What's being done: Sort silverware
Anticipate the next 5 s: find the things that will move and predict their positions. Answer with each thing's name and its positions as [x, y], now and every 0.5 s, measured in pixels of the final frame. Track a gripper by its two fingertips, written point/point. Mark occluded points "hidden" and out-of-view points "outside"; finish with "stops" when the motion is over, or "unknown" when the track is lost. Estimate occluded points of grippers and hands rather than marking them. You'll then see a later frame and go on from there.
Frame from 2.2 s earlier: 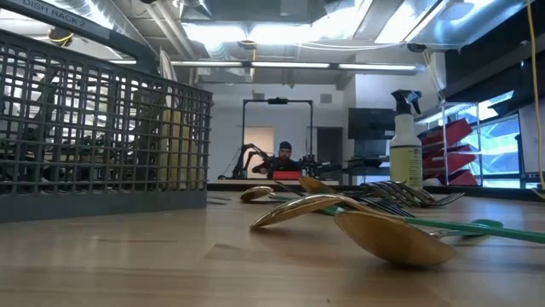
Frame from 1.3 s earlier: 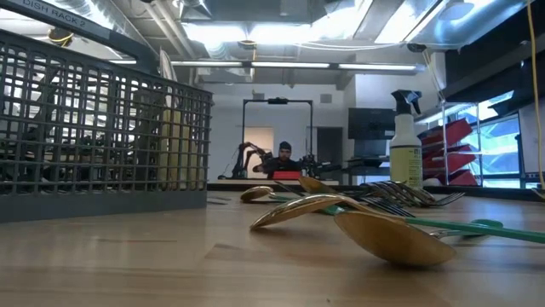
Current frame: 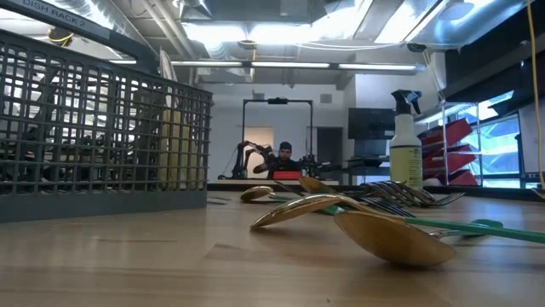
cream-handled knife: hidden hidden [308, 36] [299, 54] [300, 55] [301, 57] [307, 57] [315, 55] [323, 53] [365, 53] [350, 47]

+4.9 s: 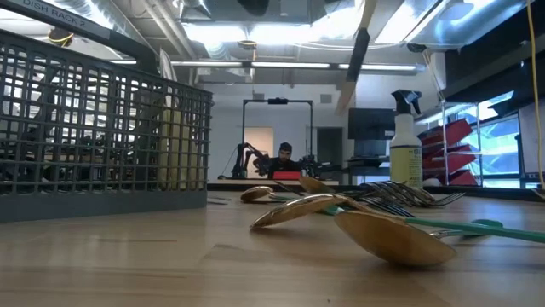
cream-handled knife: [358, 49] [321, 36] [294, 22] [283, 23] [269, 23] [259, 19] [254, 17] [257, 17] [269, 17] [286, 12] [289, 11]
robot's left gripper: outside outside outside outside outside outside outside outside outside [305, 8]/[304, 9] outside
robot's right gripper: outside outside outside outside outside outside outside outside outside outside [396, 68]/[388, 97]

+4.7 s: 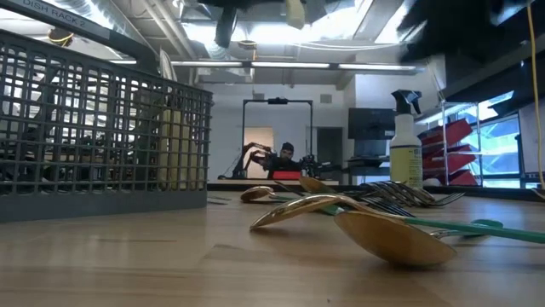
cream-handled knife: [293, 10] [287, 12] [281, 13] [278, 10] [277, 9] [278, 8] [278, 7] [279, 6] [281, 3] [282, 2] hidden
robot's left gripper: outside outside/[304, 0] outside outside outside outside outside outside outside outside outside
robot's right gripper: [395, 44]/[398, 70] [384, 26]/[369, 55] [340, 106]/[336, 117] outside/[305, 13] outside/[279, 18] outside outside outside outside outside outside

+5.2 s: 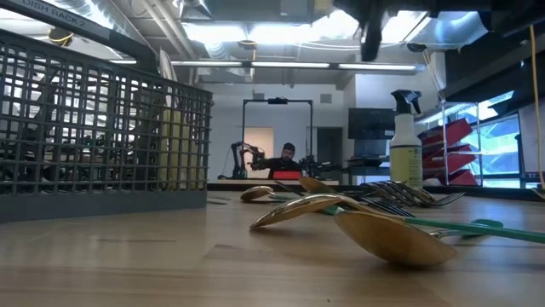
cream-handled knife: hidden hidden [243, 11] [195, 27] [181, 34] [180, 41] [179, 51] [170, 61] [162, 59] [161, 58] [166, 84]
robot's left gripper: outside outside [143, 30]/[140, 22] [141, 58]/[141, 52] [140, 52]/[139, 48] [146, 40]/[145, 34] stops
robot's right gripper: outside outside outside [176, 31]/[177, 34] [161, 44]/[162, 47] [164, 51]/[166, 54] [167, 73]/[171, 77] [165, 72]/[170, 79] [161, 71]/[166, 77] [160, 71]/[165, 78] [155, 60]/[169, 79]

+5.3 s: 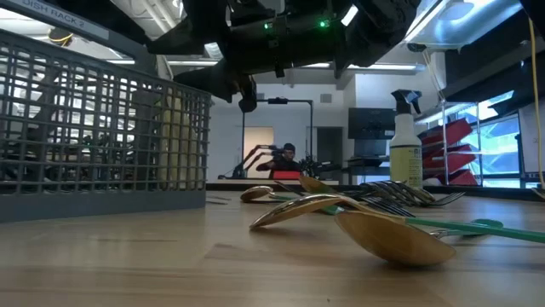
cream-handled knife: [170, 104] [171, 105] [171, 106] [171, 106] [179, 105] [181, 105] [181, 105] [180, 110] stops
robot's left gripper: [146, 39]/[145, 34] [146, 40]/[145, 36] [149, 35]/[150, 32] [149, 29]/[152, 29] [161, 49]/[162, 51] [168, 50]/[169, 52] [172, 37]/[171, 41] [176, 29]/[173, 34] [182, 3]/[179, 8] outside outside
robot's right gripper: [153, 54]/[174, 81] [153, 50]/[175, 78] [165, 34]/[182, 57] outside/[186, 1] outside outside outside outside [235, 24]/[241, 41] [318, 17]/[303, 48] [353, 165]/[350, 176]

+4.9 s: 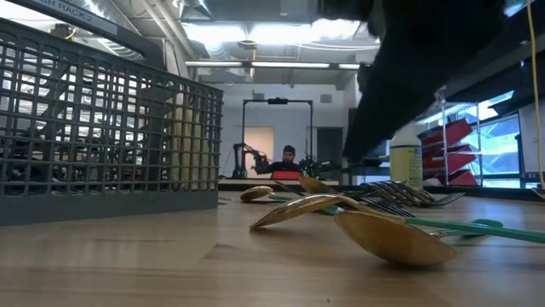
gold spoon with green handle: [379, 217] [379, 217] [379, 217] [379, 217] [379, 217] [379, 217] [379, 217] [380, 216] [379, 214] [382, 147] [386, 65]
robot's right gripper: [354, 153]/[350, 165] [351, 164]/[354, 179] [320, 141]/[332, 163] [317, 132]/[325, 157] [325, 131]/[336, 154] [309, 172]/[333, 178] [347, 217]/[366, 215] [351, 252]/[370, 245] [355, 248]/[357, 248] [347, 225]/[347, 225] [296, 90]/[297, 90]

